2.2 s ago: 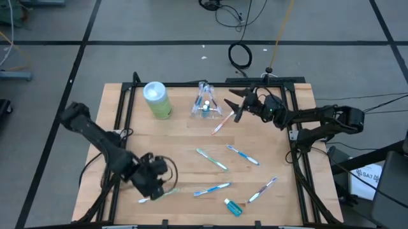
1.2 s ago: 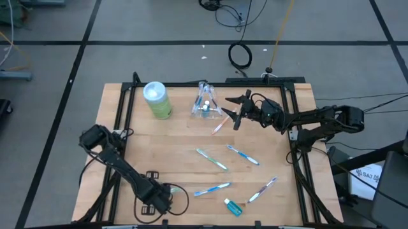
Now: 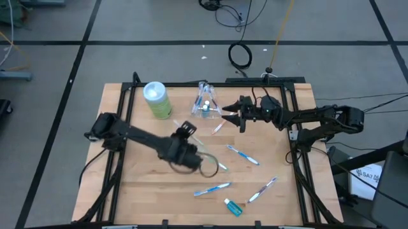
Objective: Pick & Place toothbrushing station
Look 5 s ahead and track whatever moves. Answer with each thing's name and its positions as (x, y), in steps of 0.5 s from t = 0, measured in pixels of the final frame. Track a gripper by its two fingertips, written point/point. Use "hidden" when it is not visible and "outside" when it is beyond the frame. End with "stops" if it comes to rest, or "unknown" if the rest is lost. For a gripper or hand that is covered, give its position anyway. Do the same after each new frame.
light green and white toothbrush: (189, 133) (211, 123) (217, 122) (219, 123) (220, 123) (222, 122) (225, 117) (225, 114) (225, 112) (226, 113) (223, 116)
robot's left gripper: (183, 128)/(182, 128) (206, 115)/(205, 116) (216, 114)/(215, 115) (215, 115)/(214, 115) (219, 111)/(219, 112) (221, 111)/(220, 112) (221, 111)/(219, 111) (221, 107)/(219, 109) (202, 104)/(202, 107) (191, 115)/(191, 119) (210, 110)/(210, 113)
robot's right gripper: (222, 116)/(222, 109) (222, 119)/(223, 113) (218, 122)/(219, 117) (219, 115)/(220, 111) (218, 118)/(218, 114) (219, 119)/(218, 116) (219, 114)/(219, 114) (220, 111)/(220, 111) (221, 109)/(221, 109) (221, 112)/(221, 111) (220, 117)/(220, 116)

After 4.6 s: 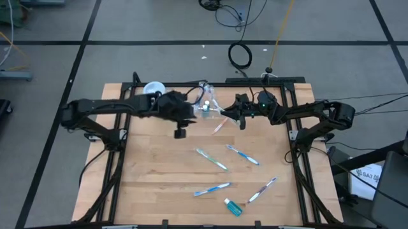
light green and white toothbrush: (226, 113) (222, 117) (220, 118) (220, 118) (220, 116) (220, 114) (223, 113) (224, 114) (218, 116) (211, 113) (204, 106)
robot's left gripper: (195, 119)/(195, 122) (211, 110)/(211, 113) (213, 115)/(214, 119) (213, 116)/(213, 120) (213, 116)/(213, 120) (212, 116)/(213, 120) (212, 115)/(212, 119) (213, 109)/(213, 113) (213, 112)/(213, 116) stops
robot's right gripper: (221, 112)/(220, 111) (219, 119)/(219, 118) (215, 118)/(215, 117) (215, 119)/(215, 118) (215, 118)/(215, 117) (216, 113)/(216, 112) (217, 112)/(217, 111) (221, 115)/(220, 114) (211, 117)/(211, 116) (209, 117)/(209, 116) (210, 115)/(210, 112)

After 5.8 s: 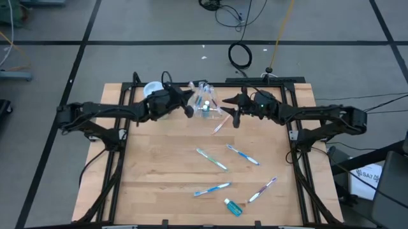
robot's left gripper: (194, 92)/(194, 92) (198, 95)/(198, 95) (197, 99)/(198, 99) (194, 98)/(198, 102) (189, 100)/(193, 105) (192, 110)/(194, 116) stops
robot's right gripper: (220, 107)/(222, 101) (220, 107)/(222, 102) (220, 107)/(222, 102) (221, 108)/(222, 102) (221, 114)/(223, 106) (226, 123)/(227, 114) (234, 121)/(234, 112) (232, 117)/(232, 108) (231, 116)/(232, 107) (232, 119)/(232, 112) (238, 123)/(237, 120)

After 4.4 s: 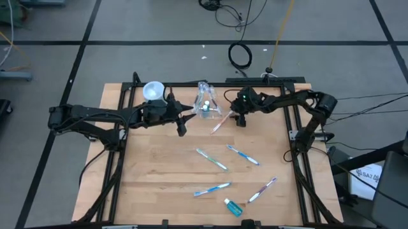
pink and white toothbrush: (222, 122) (224, 124) (226, 125) (220, 136) (212, 137) (212, 135) (213, 134) (213, 128) (216, 116) (218, 107) (219, 104)
robot's left gripper: (194, 108)/(196, 114) (194, 108)/(196, 114) (194, 108)/(196, 115) (195, 113)/(198, 118) (204, 132)/(205, 137) (206, 139)/(207, 144) (206, 141)/(206, 142) (206, 135)/(206, 136) (209, 125)/(209, 126) (214, 111)/(214, 111) (215, 112)/(216, 112)
robot's right gripper: (231, 119)/(231, 111) (236, 122)/(236, 118) (238, 125)/(238, 123) (233, 130)/(232, 128) (222, 129)/(221, 127) (221, 128)/(220, 126) (221, 128)/(220, 126) (223, 124)/(224, 118) (232, 115)/(235, 107) (238, 108)/(240, 101) (218, 107)/(219, 100)

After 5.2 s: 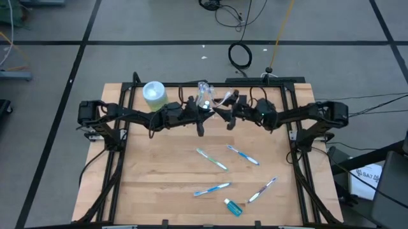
robot's left gripper: (215, 112)/(215, 113) (214, 111)/(214, 111) (213, 109)/(215, 112) (212, 110)/(214, 116) (212, 111)/(214, 116) (211, 111)/(213, 117) (211, 111)/(213, 117) (211, 112)/(213, 117) (210, 123)/(211, 129) (205, 143)/(205, 149) (205, 149)/(205, 157)
robot's right gripper: (213, 107)/(214, 100) (214, 102)/(215, 99) (213, 103)/(213, 102) (219, 99)/(219, 98) (221, 95)/(221, 95) (221, 99)/(222, 98) (221, 102)/(222, 101) (220, 104)/(222, 100) (227, 107)/(231, 100) (233, 109)/(237, 103) (233, 109)/(237, 104)

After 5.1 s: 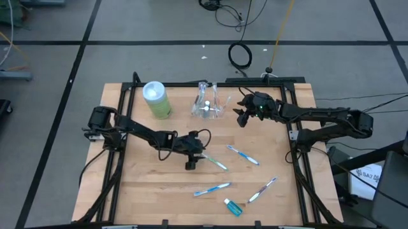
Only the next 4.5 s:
teal green and white toothbrush: (212, 160) (215, 157) (218, 154) (219, 149) (219, 142) (219, 138) (221, 134) (223, 132) (223, 135) (223, 141)
robot's left gripper: (205, 150)/(205, 158) (204, 151)/(203, 157) (208, 152)/(208, 152) (213, 140)/(213, 140) (215, 139)/(215, 139) (216, 137)/(216, 138) (216, 133)/(215, 136) (209, 132)/(209, 134) (193, 134)/(193, 135) (200, 133)/(200, 134)
robot's right gripper: (233, 109)/(237, 104) (230, 120)/(233, 114) (222, 137)/(222, 130) (218, 144)/(217, 138) (218, 143)/(218, 137) (218, 141)/(218, 139) (217, 135)/(217, 134) (220, 134)/(220, 134) (218, 137)/(218, 137) (212, 139)/(211, 139)

